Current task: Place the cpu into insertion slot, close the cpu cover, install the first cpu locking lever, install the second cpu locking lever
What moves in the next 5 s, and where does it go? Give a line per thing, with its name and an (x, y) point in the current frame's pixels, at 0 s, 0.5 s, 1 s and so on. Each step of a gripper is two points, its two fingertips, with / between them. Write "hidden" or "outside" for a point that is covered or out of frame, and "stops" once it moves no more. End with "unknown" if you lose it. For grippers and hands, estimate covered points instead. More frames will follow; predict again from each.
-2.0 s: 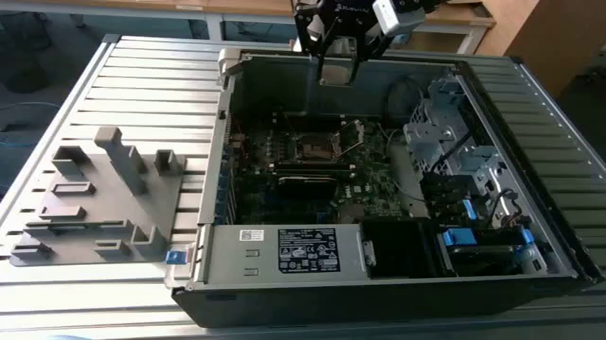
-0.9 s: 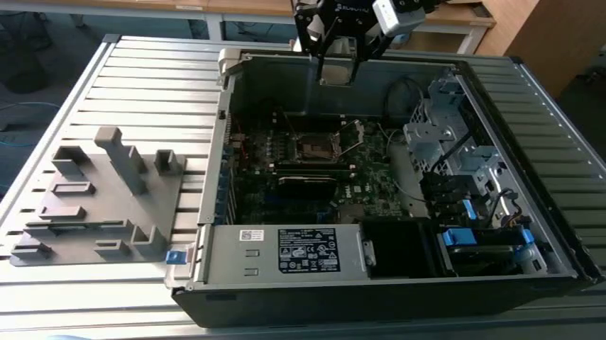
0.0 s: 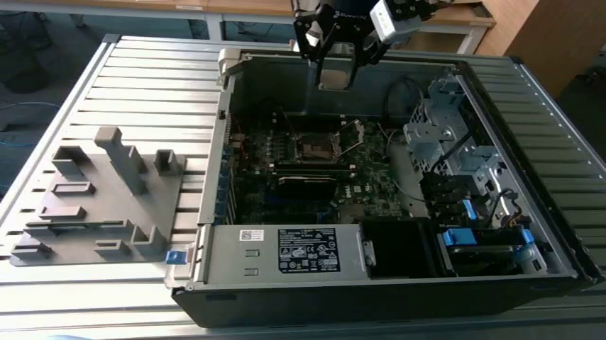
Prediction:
silver square CPU: (334, 79) (332, 83) (330, 86) (329, 89) (329, 90) (329, 91) (329, 92) (329, 94) (329, 96) stops
gripper: (348, 88)/(320, 87) (345, 91)/(318, 90) (344, 95)/(317, 95) (343, 96)/(317, 96) (343, 96)/(317, 96) (343, 96)/(317, 96) (343, 99)/(317, 98) (342, 102)/(316, 102) stops

